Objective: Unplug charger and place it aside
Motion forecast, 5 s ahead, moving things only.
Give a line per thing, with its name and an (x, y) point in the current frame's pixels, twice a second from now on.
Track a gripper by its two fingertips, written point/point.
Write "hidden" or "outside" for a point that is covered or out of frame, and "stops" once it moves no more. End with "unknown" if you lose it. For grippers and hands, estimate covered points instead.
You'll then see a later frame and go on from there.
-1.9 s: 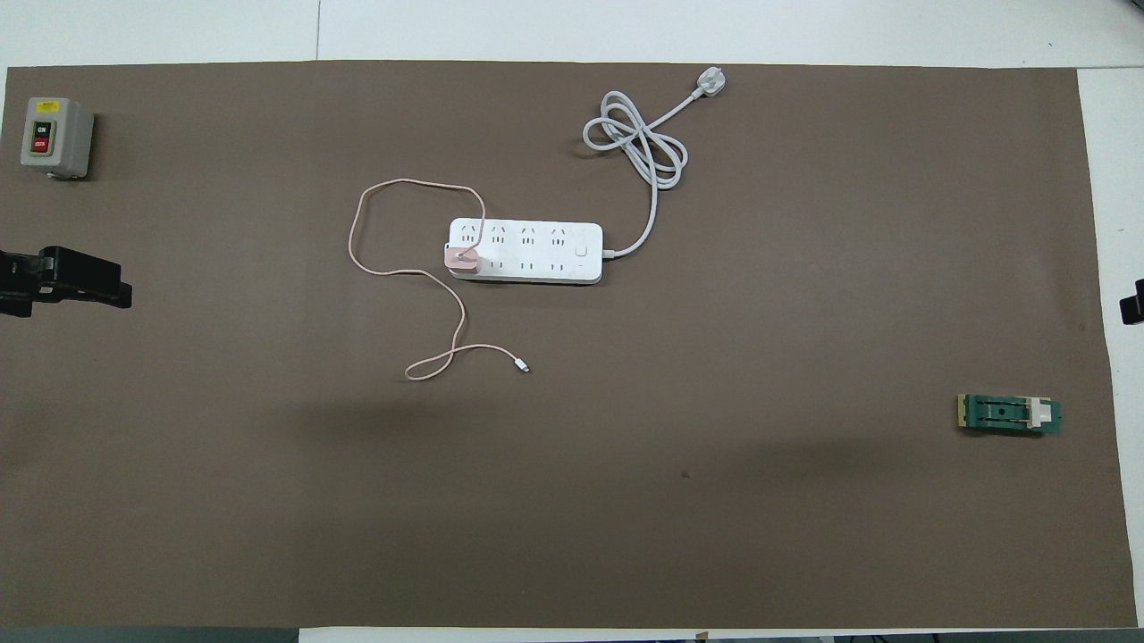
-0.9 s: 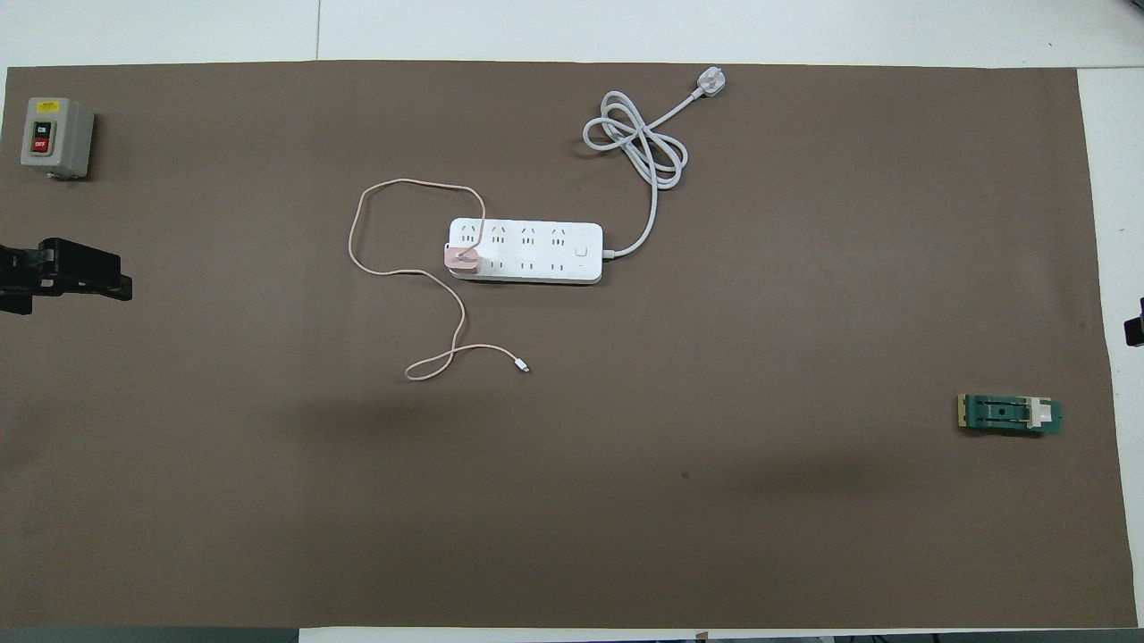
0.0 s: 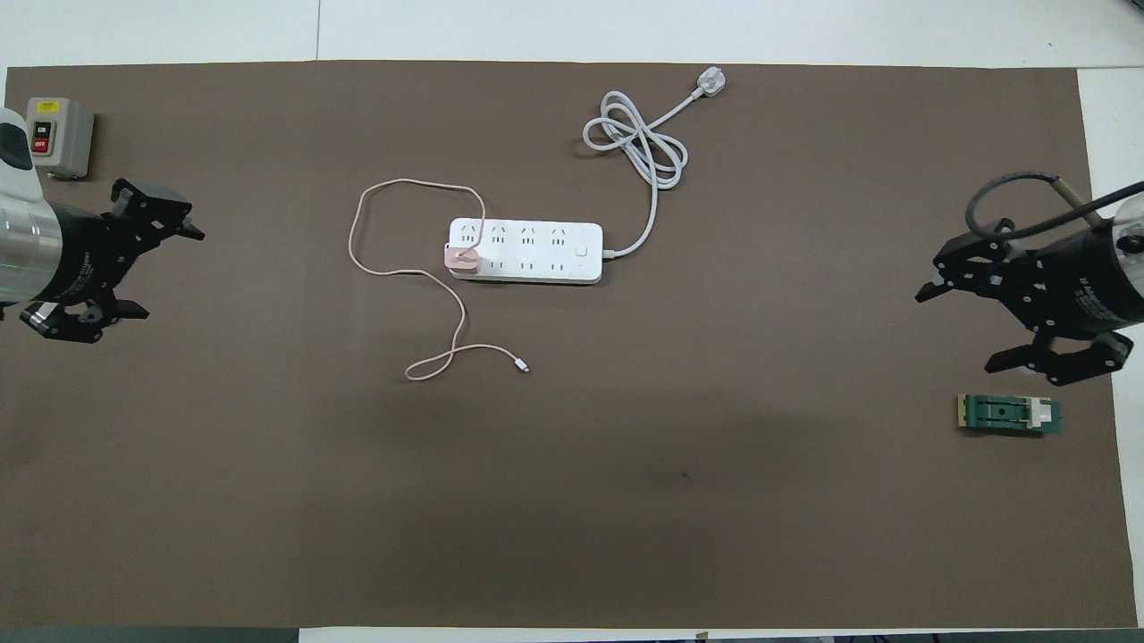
robot's left gripper: (190, 233)/(138, 305) (260, 220)/(251, 298) (332, 198)/(336, 268) (422, 220)/(431, 286) (462, 234)/(471, 299) (462, 245)/(464, 309) (463, 241)/(464, 305) (462, 244)/(463, 305) (462, 243)/(462, 301) (459, 250)/(459, 282) (459, 252)/(459, 273)
robot's right gripper: (988, 360)/(923, 296) (872, 334)/(831, 256) (746, 299)/(732, 222) (679, 288)/(680, 217) (638, 290)/(637, 222) (615, 277)/(617, 212) (593, 280)/(593, 216) (580, 272)/(580, 212) (573, 273)/(573, 212) (570, 277)/(569, 217) (582, 270)/(579, 209)

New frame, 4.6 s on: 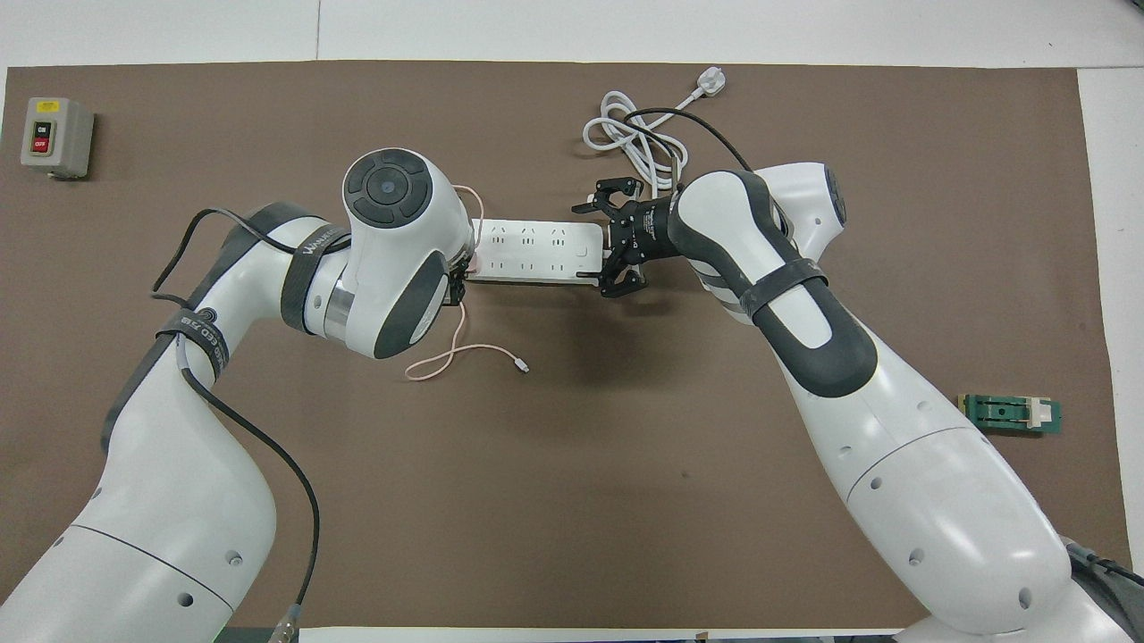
pink charger with cable: (461, 259) (461, 259) (461, 259) (461, 259) (461, 259) (461, 259) (460, 259) (443, 257) (374, 238) (242, 253) (175, 320)
robot's left gripper: (459, 252)/(459, 273) (460, 252)/(459, 273) (460, 252)/(459, 273) (460, 252)/(459, 273) (460, 252)/(459, 273) (459, 252)/(459, 273) (455, 251)/(454, 272) (443, 249)/(437, 270) (378, 227)/(361, 244) (251, 248)/(227, 258) (192, 314)/(167, 317)

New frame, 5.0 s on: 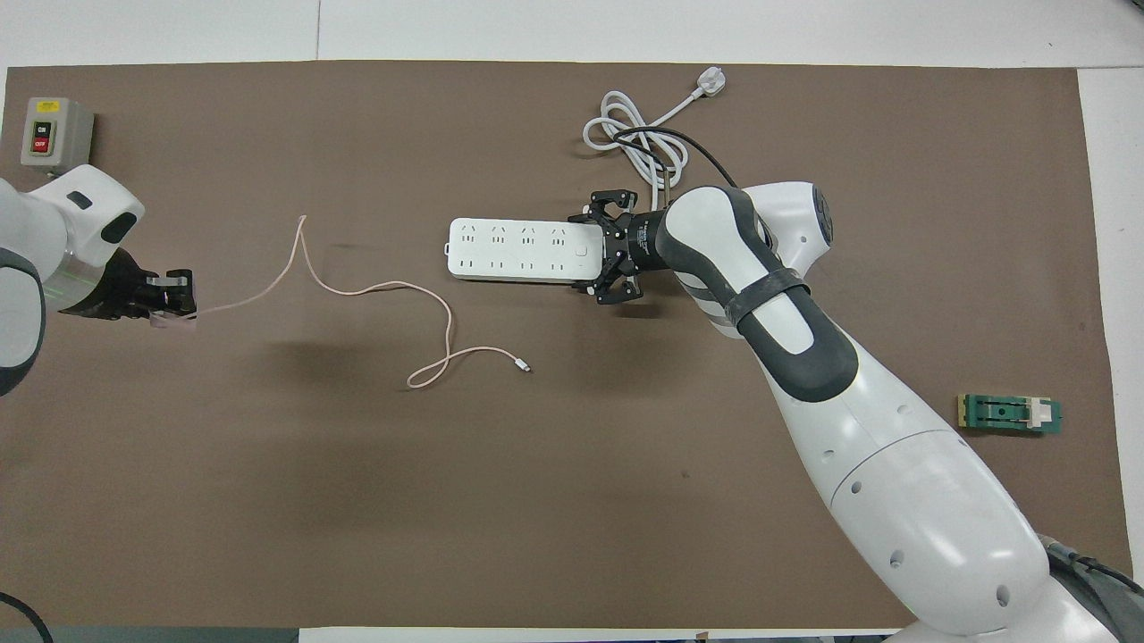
pink charger with cable: (170, 316) (243, 371) (242, 403) (232, 410) stops
robot's left gripper: (188, 310)/(163, 313) (261, 367)/(239, 369) (254, 394)/(234, 394) (254, 402)/(232, 401) (233, 400)/(173, 402) (172, 369)/(109, 373) (87, 348)/(11, 360) (29, 341)/outside (74, 310)/outside (104, 308)/(7, 306) (120, 309)/(24, 304)
robot's right gripper: (576, 282)/(573, 222) (569, 270)/(571, 208) (577, 248)/(581, 180) (670, 258)/(655, 179) (795, 268)/(752, 196) (963, 265)/(887, 229) (1085, 288)/(990, 277) outside/(1060, 285) stops

